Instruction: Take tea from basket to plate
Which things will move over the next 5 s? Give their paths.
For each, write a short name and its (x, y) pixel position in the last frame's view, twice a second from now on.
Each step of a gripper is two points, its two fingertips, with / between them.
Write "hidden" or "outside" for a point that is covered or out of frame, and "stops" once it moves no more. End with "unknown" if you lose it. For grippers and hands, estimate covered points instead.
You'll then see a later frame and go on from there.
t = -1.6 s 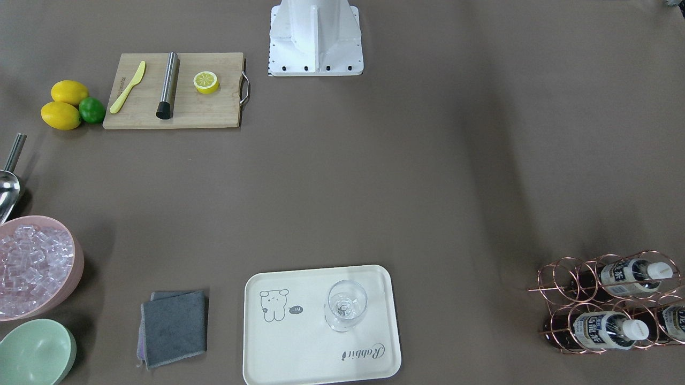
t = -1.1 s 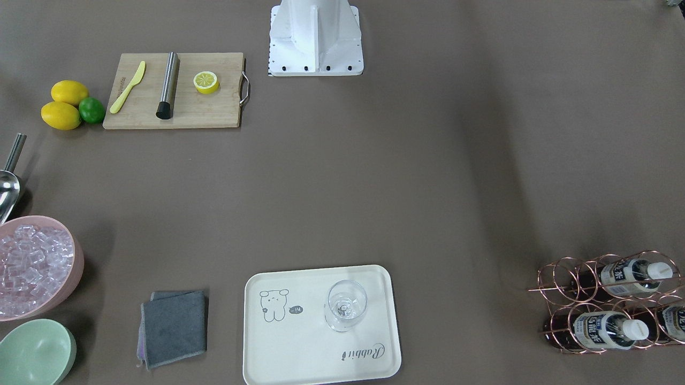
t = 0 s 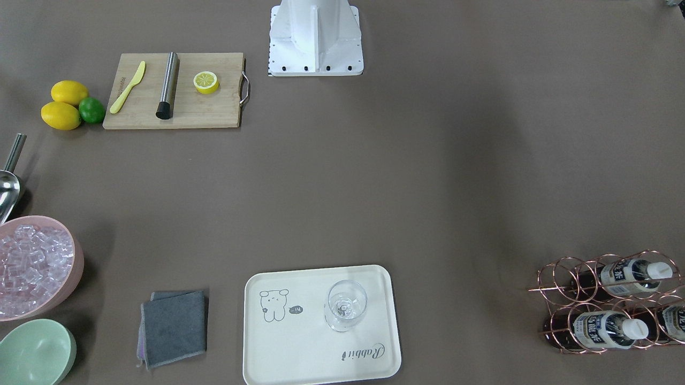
copper wire basket: (614, 304) (614, 304) (614, 304) (614, 304) (614, 304) (614, 304) (615, 304) (607, 276) (579, 235) (523, 201) (467, 167)
tea bottle with white cap: (594, 330) (594, 330) (594, 330) (594, 330) (594, 330) (594, 330) (597, 333) (588, 309) (559, 271) (501, 234) (442, 198)
tea bottle with white cap: (620, 278) (620, 278) (620, 278) (620, 278) (620, 278) (620, 278) (619, 279) (610, 252) (583, 211) (526, 177) (469, 144)
tea bottle with white cap: (670, 322) (670, 322) (670, 322) (670, 322) (670, 322) (670, 322) (670, 321) (665, 291) (642, 248) (584, 212) (527, 176)
robot's left gripper: outside outside outside outside outside outside outside outside outside (652, 142)/(639, 130) (534, 111)/(525, 101)

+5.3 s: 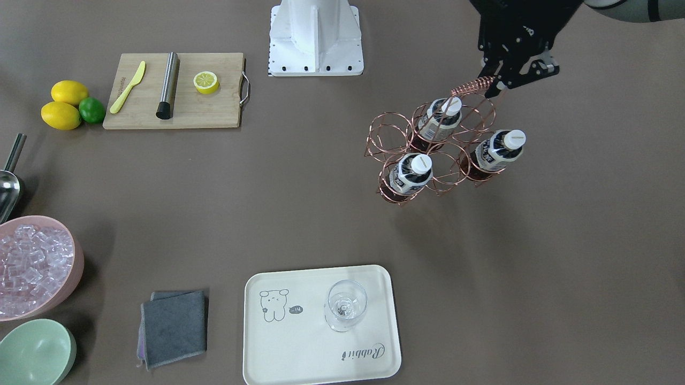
copper wire basket: (433, 147) (395, 142) (367, 142) (345, 142) (331, 142) (324, 142) stops
tea bottle with white cap: (408, 176) (367, 170) (336, 168) (312, 168) (297, 168) (291, 167) (287, 166) stops
tea bottle with white cap: (436, 124) (395, 119) (366, 119) (343, 120) (329, 121) (323, 120) stops
tea bottle with white cap: (492, 154) (449, 148) (419, 147) (393, 151) (379, 152) (373, 151) stops
robot's left gripper: (488, 99)/(480, 89) (425, 85)/(419, 75) (385, 92)/(380, 82) (353, 101)/(349, 91) (336, 100)/(332, 90) (332, 99)/(328, 88) (328, 107)/(324, 96) (326, 112)/(323, 102) (327, 111)/(323, 100) (332, 109)/(329, 99) (335, 108)/(332, 98)
robot's right gripper: outside outside outside outside outside (73, 166)/(39, 140) (188, 151)/(149, 130) (239, 147)/(201, 128) (266, 160)/(231, 140) (286, 173)/(252, 152) (296, 163)/(268, 148)

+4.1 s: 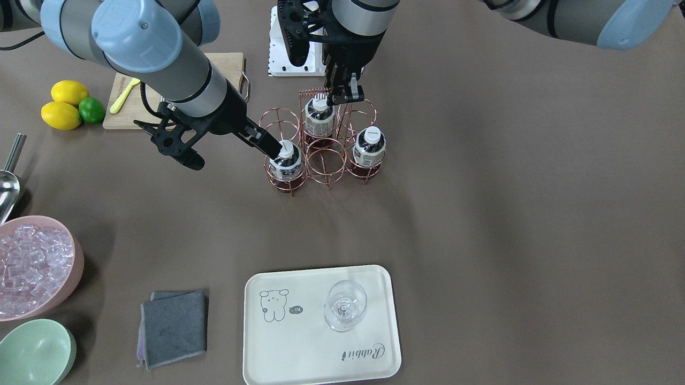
copper wire basket: (322, 144) (322, 144) (322, 144) (322, 144) (322, 144) (322, 144) (327, 140) (357, 156) (422, 202) (472, 189) (521, 176)
tea bottle with white cap: (286, 165) (286, 164) (286, 164) (284, 165) (262, 178) (240, 192) (254, 231) (270, 273) (265, 301) stops
tea bottle with white cap: (319, 120) (320, 119) (320, 118) (321, 118) (321, 118) (321, 118) (330, 118) (361, 135) (422, 178) (472, 164) (521, 150)
tea bottle with white cap: (368, 150) (368, 149) (368, 148) (368, 148) (368, 148) (368, 148) (376, 153) (412, 169) (488, 197) (536, 187) (585, 177)
robot's left gripper: (328, 110)/(325, 100) (333, 109)/(329, 99) (335, 108)/(332, 98) (335, 108)/(332, 98) (336, 108)/(333, 98) (336, 108)/(332, 98) (349, 107)/(345, 97) (405, 112)/(400, 102) (464, 119)/(456, 108) (532, 111)/(521, 100) (622, 109)/(611, 98)
robot's right gripper: (272, 163)/(238, 142) (289, 172)/(255, 152) (296, 161)/(270, 147) (290, 153)/(276, 145) (270, 151)/(256, 142) (223, 147)/(209, 136) (259, 221)/(242, 213) (264, 261)/(245, 256) (262, 286)/(241, 285) (267, 288)/(247, 291) (275, 287)/(240, 293)

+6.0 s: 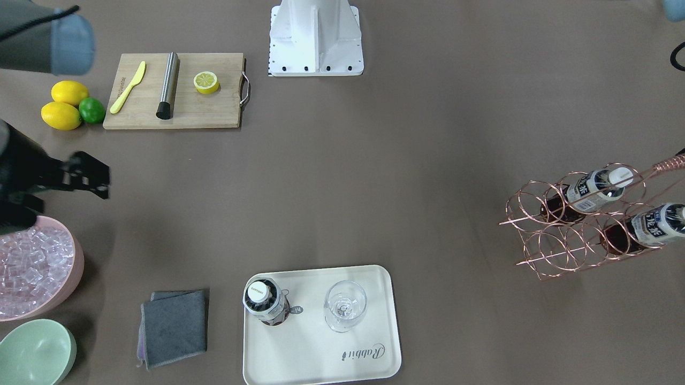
copper wire basket: (583, 221) (597, 256) (605, 280) (606, 286) (606, 289) stops
tea bottle with white cap: (588, 194) (602, 231) (610, 255) (611, 261) (609, 262) (604, 259) stops
tea bottle with white cap: (649, 228) (660, 272) (667, 300) (666, 306) (664, 308) (661, 306) stops
robot's left gripper: outside/(681, 156) outside outside outside outside outside outside outside outside outside outside
robot's right gripper: (100, 209)/(39, 225) outside outside outside outside stops

